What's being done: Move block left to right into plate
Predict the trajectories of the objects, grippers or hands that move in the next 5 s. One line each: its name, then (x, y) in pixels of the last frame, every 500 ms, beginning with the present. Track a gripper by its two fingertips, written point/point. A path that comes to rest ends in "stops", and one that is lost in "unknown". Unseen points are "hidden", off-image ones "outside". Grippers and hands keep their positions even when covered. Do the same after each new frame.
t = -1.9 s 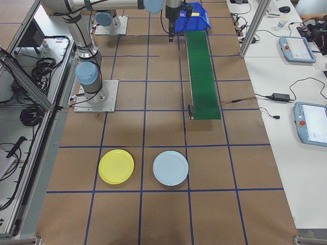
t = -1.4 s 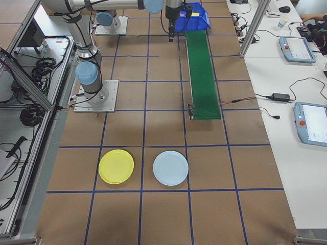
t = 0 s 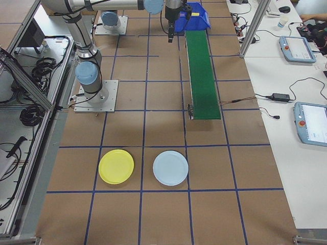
purple block: hidden hidden hidden hidden hidden hidden hidden (195, 22) (196, 28) (196, 34) (197, 37)
robot's left gripper: (184, 1)/(185, 7) (181, 10)/(182, 16) (183, 12)/(184, 17) (184, 16)/(184, 20) (185, 16)/(185, 17) outside (194, 3)/(194, 4) (199, 21)/(199, 21) (198, 21)/(197, 26) (199, 10)/(200, 16) outside

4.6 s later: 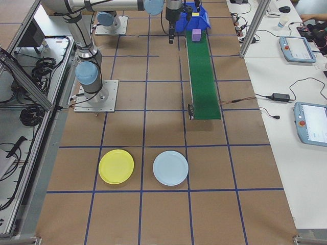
purple block: (196, 35) (197, 38) (197, 41) (198, 44) (198, 47) (199, 50) (199, 53) (199, 56) (200, 60) (201, 63) (201, 67)
yellow block: (195, 16) (195, 16) (195, 16) (195, 16) (195, 16) (195, 16) (197, 11) (199, 4) hidden hidden hidden
robot's left gripper: (200, 5)/(200, 11) outside outside/(198, 4) (199, 4)/(198, 9) (200, 8)/(199, 13) (198, 13)/(197, 18) (198, 17)/(197, 18) (201, 3)/(201, 5) (202, 3)/(201, 5) (200, 16)/(200, 18) (201, 25)/(200, 26)
robot's right gripper: (172, 34)/(171, 43) (172, 34)/(171, 43) (172, 34)/(171, 43) (172, 34)/(171, 43) (172, 34)/(171, 43) (173, 34)/(172, 44) (177, 40)/(176, 50) (180, 51)/(179, 61) (182, 55)/(181, 65) (193, 60)/(192, 70) (205, 73)/(204, 86)

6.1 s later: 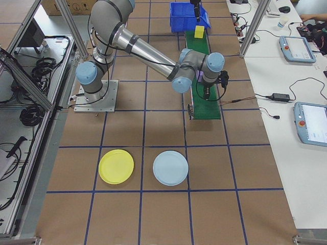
purple block: (202, 76) (203, 79) (203, 83) (203, 87) (204, 89) (197, 108) (189, 131) (182, 149) (177, 155) (172, 162) (169, 166)
yellow block: (199, 32) (200, 34) (200, 37) (201, 40) (201, 43) (202, 46) (202, 49) (203, 53) (203, 56) (203, 59) (204, 62)
robot's left gripper: (200, 16)/(199, 21) outside/(187, 0) outside outside outside outside outside stops
robot's right gripper: (206, 83)/(205, 96) (211, 81)/(209, 95) (210, 74)/(208, 87) (206, 79)/(205, 90) (204, 88)/(204, 93) (206, 97)/(207, 101) (198, 125)/(199, 130) (177, 153)/(177, 159) (169, 157)/(171, 173) (170, 157)/(172, 174) (178, 149)/(180, 166)

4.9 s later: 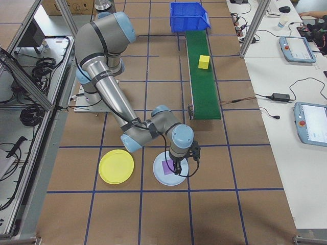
yellow block: (204, 62) hidden hidden hidden (206, 78) (206, 80) (206, 84) (206, 88) (206, 93) (177, 118) (148, 143)
robot's right gripper: (174, 154)/(176, 170) (193, 127)/(196, 142) (205, 99)/(207, 112) (210, 79)/(211, 92) (212, 71)/(211, 84) (211, 70)/(210, 82) (209, 76)/(209, 86) (209, 84)/(209, 89) (208, 91)/(209, 96) (186, 118)/(186, 123) (146, 144)/(145, 150)

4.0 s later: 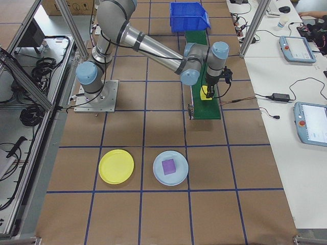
yellow block: (206, 93) (175, 120) (146, 144) (121, 161) (113, 168) stops
robot's right gripper: (208, 92)/(208, 97) (182, 120)/(183, 125) (143, 145)/(142, 152) (119, 158)/(118, 167) (119, 157)/(117, 171) (119, 156)/(117, 172) (126, 153)/(123, 169) (152, 126)/(150, 142) (171, 85)/(168, 98) (174, 44)/(172, 54) (173, 27)/(169, 37)

